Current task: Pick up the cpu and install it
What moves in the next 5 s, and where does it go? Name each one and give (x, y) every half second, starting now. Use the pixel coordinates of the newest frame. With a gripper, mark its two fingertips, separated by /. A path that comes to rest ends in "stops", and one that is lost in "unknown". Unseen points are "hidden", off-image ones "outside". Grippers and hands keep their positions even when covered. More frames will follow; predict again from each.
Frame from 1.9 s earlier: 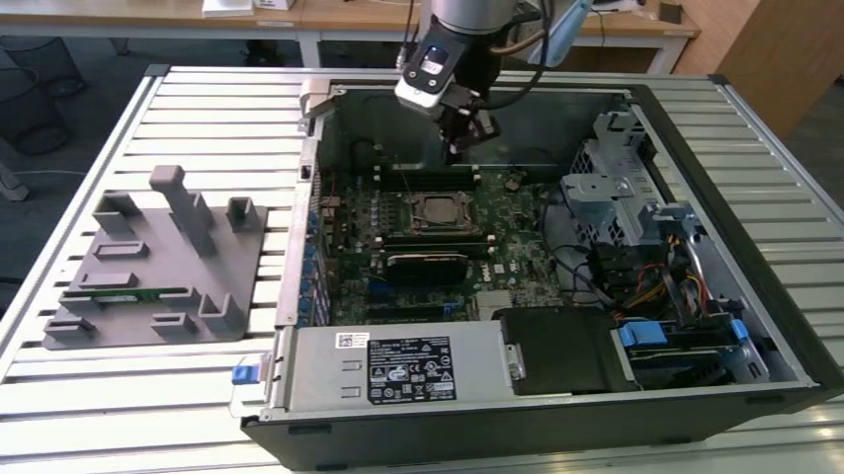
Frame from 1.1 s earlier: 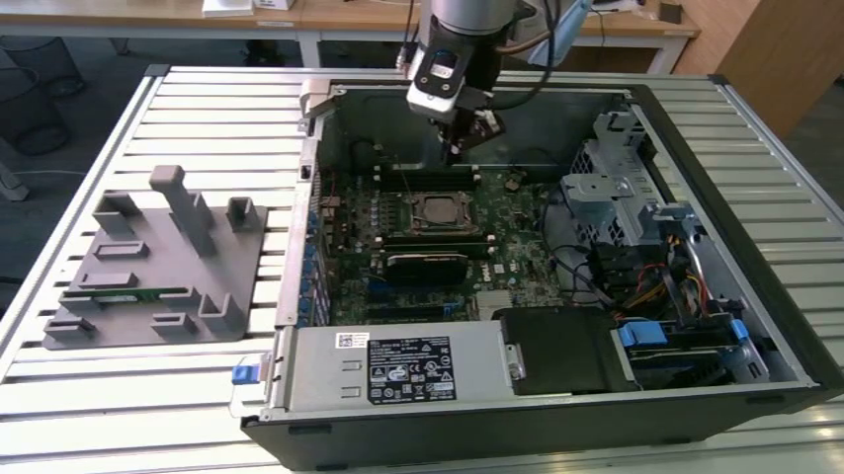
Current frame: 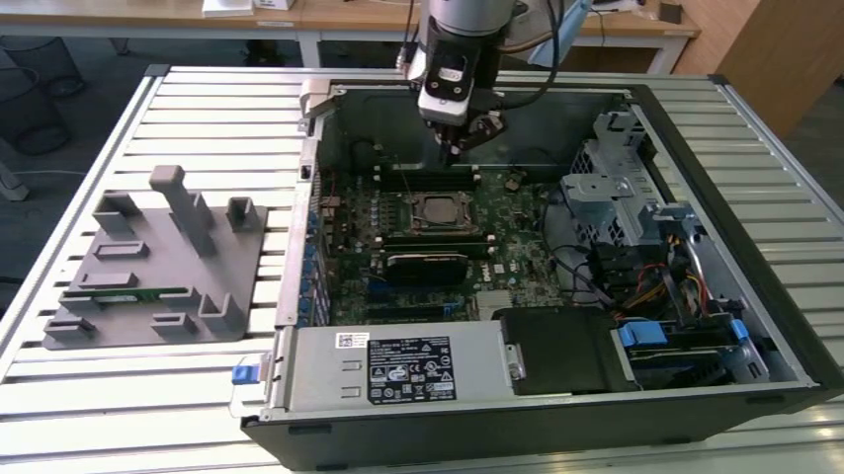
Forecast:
gripper: (447, 170)/(447, 170) (447, 171)/(447, 171) (447, 172)/(447, 172) (447, 173)/(446, 173) (444, 174)/(443, 174) (431, 175)/(431, 174) (414, 175)/(414, 175) stops

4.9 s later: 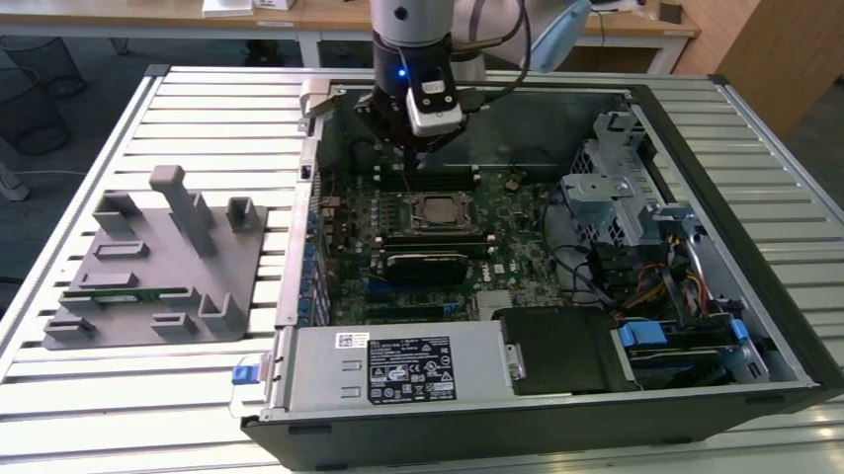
gripper: (411, 177)/(410, 177) (411, 178)/(411, 178) (411, 178)/(411, 178) (411, 179)/(410, 179) (406, 179)/(405, 179) (398, 181)/(397, 181) (391, 181)/(390, 181) (390, 180)/(390, 180) (390, 177)/(389, 177) (389, 172)/(389, 172) (389, 170)/(389, 170)

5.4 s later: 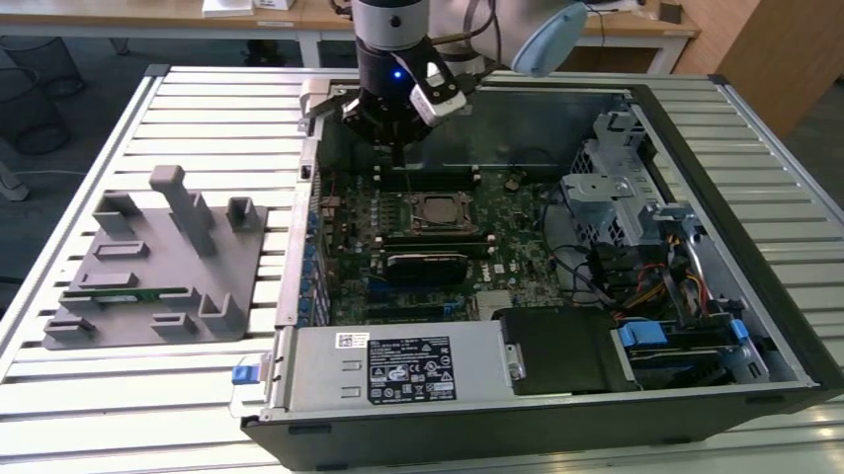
metal CPU socket lever: (409, 183) (421, 183) (434, 183) stops
gripper: (397, 170)/(397, 170) (413, 171)/(413, 171) (420, 172)/(419, 172) (420, 172)/(419, 172) (419, 171)/(419, 171) (421, 175)/(421, 175) (426, 178)/(425, 179) (430, 181)/(429, 181) (432, 182)/(432, 182) (435, 184)/(434, 184) (440, 187)/(439, 188)

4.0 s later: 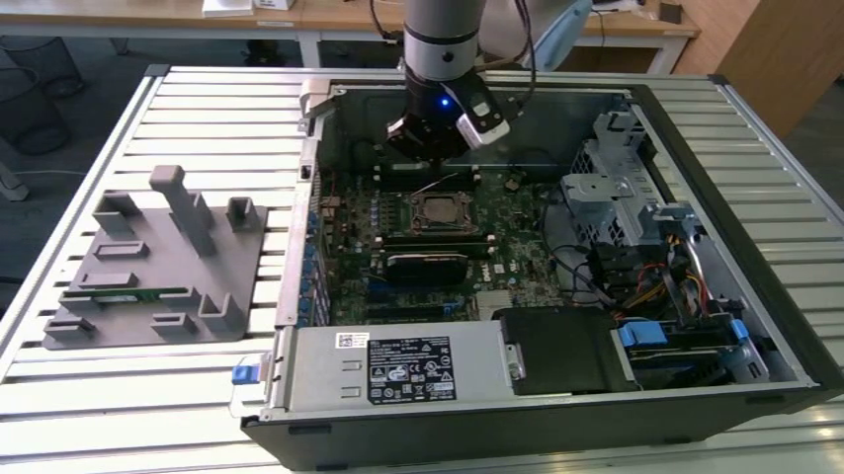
gripper: (432, 182)/(432, 182) (435, 184)/(434, 184) (440, 187)/(439, 188) (443, 189)/(443, 189) (445, 192)/(444, 192) (446, 194)/(445, 194) stops

